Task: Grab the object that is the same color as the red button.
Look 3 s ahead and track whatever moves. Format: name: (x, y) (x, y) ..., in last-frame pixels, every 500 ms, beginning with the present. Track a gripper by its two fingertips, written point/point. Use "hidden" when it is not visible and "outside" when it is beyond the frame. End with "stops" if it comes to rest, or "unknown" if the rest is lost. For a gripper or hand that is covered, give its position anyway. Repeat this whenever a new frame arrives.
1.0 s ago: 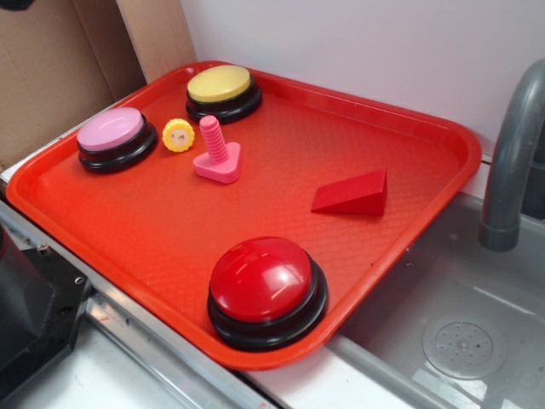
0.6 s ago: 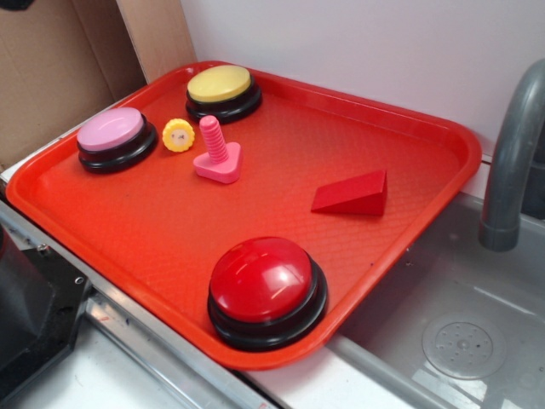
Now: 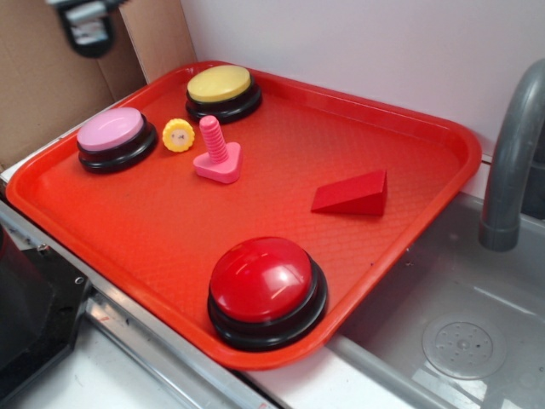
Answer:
red wedge block: (357, 195) (357, 195) (357, 195) (357, 196) (368, 200) (248, 135) (176, 95)
robot's right gripper: (101, 16)/(115, 47) (248, 60)/(251, 100) (336, 119)/(335, 167) (381, 181)/(374, 230) (397, 187)/(393, 225) (305, 150)/(309, 179) (161, 73)/(177, 91)

